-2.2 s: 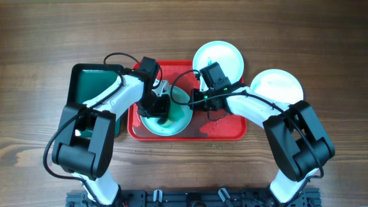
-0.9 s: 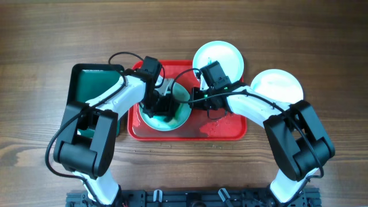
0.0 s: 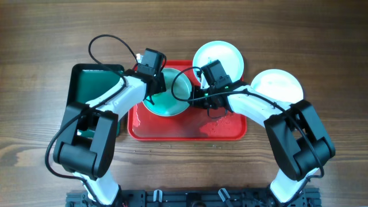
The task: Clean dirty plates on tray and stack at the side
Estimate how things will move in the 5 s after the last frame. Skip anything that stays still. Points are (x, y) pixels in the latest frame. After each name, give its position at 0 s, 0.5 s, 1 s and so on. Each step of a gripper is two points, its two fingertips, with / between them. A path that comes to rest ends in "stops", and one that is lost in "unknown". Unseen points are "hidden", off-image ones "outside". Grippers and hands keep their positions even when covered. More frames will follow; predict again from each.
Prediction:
light teal plate: (166, 92) (165, 106) (162, 107) (173, 104) (197, 98) (197, 78) (203, 73) (195, 79) (189, 99) (248, 89) (275, 88)
green and yellow sponge: (154, 91) (180, 110) (155, 118) (140, 86) (140, 83) stops
robot's left gripper: (155, 85)/(155, 85) (182, 109)/(182, 109) (156, 118)/(156, 118) (138, 79)/(138, 79) (138, 76)/(138, 76) stops
robot's right gripper: (190, 102)/(190, 102) (190, 102)/(190, 102) (187, 104)/(188, 105) (199, 108)/(199, 108) (220, 94)/(220, 94) (214, 81)/(215, 80) (215, 75)/(215, 75) (205, 81)/(205, 81) (219, 85)/(220, 85) (297, 84)/(297, 84) (300, 98)/(303, 100)

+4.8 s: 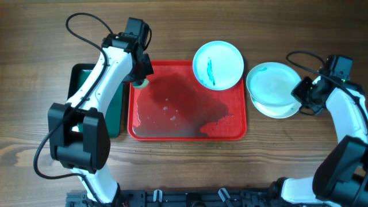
light teal plate: (274, 84) (276, 93) stops
light teal plate: (218, 66) (218, 66) (218, 66) (207, 78) (196, 91) (187, 101) (181, 96) (177, 90) stops
green and yellow sponge: (140, 83) (141, 82) (141, 81) (141, 81) (141, 81) (141, 81) (141, 81) (153, 86) (162, 94) (176, 97) (175, 93)
robot's left gripper: (138, 76)/(139, 76) (139, 75)/(139, 75) (139, 74)/(139, 74) (139, 74)/(139, 74) (139, 74)/(139, 74) (139, 74)/(139, 74) (139, 74)/(139, 74) (146, 76)/(146, 76) (164, 90)/(164, 90) (182, 92)/(182, 92) (176, 90)/(176, 90)
robot's right gripper: (299, 97)/(299, 97) (292, 93)/(299, 100) (237, 72)/(248, 75) (234, 84)/(237, 86) (209, 105)/(215, 106) (198, 84)/(206, 80) (206, 95)/(206, 95) (202, 93)/(202, 93) stops

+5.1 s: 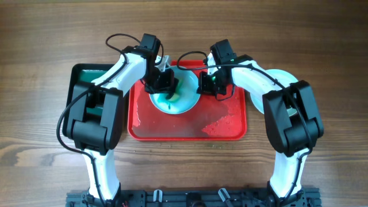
green and yellow sponge: (174, 93) (174, 103) (181, 99) (188, 95) (173, 94) (165, 94) (175, 95) (186, 95) (183, 86) (170, 86) (188, 92)
robot's left gripper: (173, 92)/(173, 92) (177, 101)/(177, 101) (163, 81)/(163, 81) (188, 87)/(188, 87) (183, 101)/(183, 101) (150, 88)/(150, 88) (175, 112)/(175, 112) (193, 96)/(194, 96) (182, 77)/(182, 77) (163, 82)/(163, 82) (188, 91)/(188, 91)

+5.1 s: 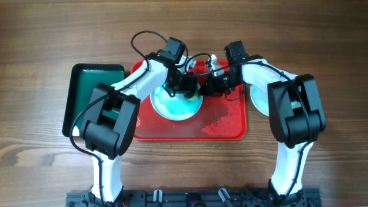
light teal plate: (177, 96) (174, 97) (175, 103) (174, 97) (171, 100) (181, 101) (213, 82) (217, 73) (217, 67) (219, 63) (208, 67)
green and yellow sponge: (193, 93) (168, 86) (167, 103) (186, 87) (154, 95) (148, 75) (148, 70) (148, 70) (148, 70) (148, 70) (128, 86)
robot's left gripper: (194, 91)/(194, 91) (166, 82)/(166, 82) (168, 106)/(168, 106) (185, 86)/(185, 86) (154, 93)/(154, 93) (148, 67)/(148, 67) (146, 64)/(146, 64) (146, 64)/(146, 64) (146, 63)/(146, 63) (146, 63)/(146, 63) (127, 76)/(127, 76)
robot's right gripper: (199, 94)/(199, 94) (197, 94)/(197, 94) (196, 95)/(197, 95) (197, 94)/(197, 94) (195, 96)/(195, 96) (204, 104)/(204, 104) (245, 80)/(245, 80) (242, 77)/(242, 77) (239, 69)/(240, 69) (237, 67)/(237, 67) (229, 71)/(229, 71)

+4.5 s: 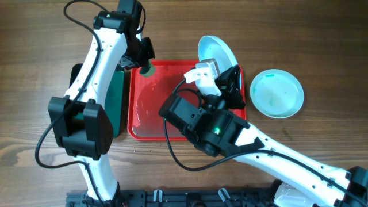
light teal plate: (219, 63) (208, 67) (196, 71) (200, 67) (242, 60) (291, 65) (285, 76) (280, 82) stops
green and yellow sponge: (148, 70) (128, 86) (108, 102) (100, 108) stops
robot's left gripper: (146, 63)/(146, 63) (127, 76)/(127, 76) (91, 93)/(91, 93) (85, 112)/(111, 100) (67, 91)/(94, 72) stops
robot's right gripper: (237, 67)/(237, 67) (229, 71)/(229, 71) (219, 74)/(219, 74) (218, 72)/(219, 72) (272, 60)/(272, 60) (334, 81)/(334, 81) (311, 88)/(311, 88) (294, 90)/(305, 98) (299, 91)/(325, 94) (301, 100)/(335, 111) (310, 84)/(340, 99)

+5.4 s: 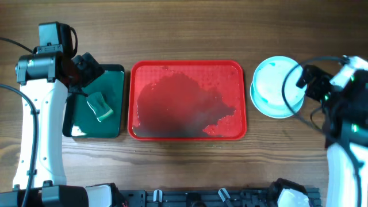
light teal plate: (280, 82) (280, 82) (278, 87) (277, 93) stops
robot's left gripper: (68, 92)/(95, 72) (68, 92)/(95, 72) (68, 92)/(95, 72) (68, 92)/(95, 72) (68, 92)/(95, 72) (68, 92)/(95, 72) (68, 92)/(95, 72) (68, 92)/(95, 72) (76, 77)/(107, 67) (102, 107)/(133, 111) (105, 108)/(135, 114)
robot's right gripper: (303, 67)/(331, 81) (277, 83)/(299, 95) (273, 91)/(294, 102) (273, 85)/(293, 97) (299, 64)/(331, 70) (261, 96)/(293, 89) (253, 109)/(283, 103) stops

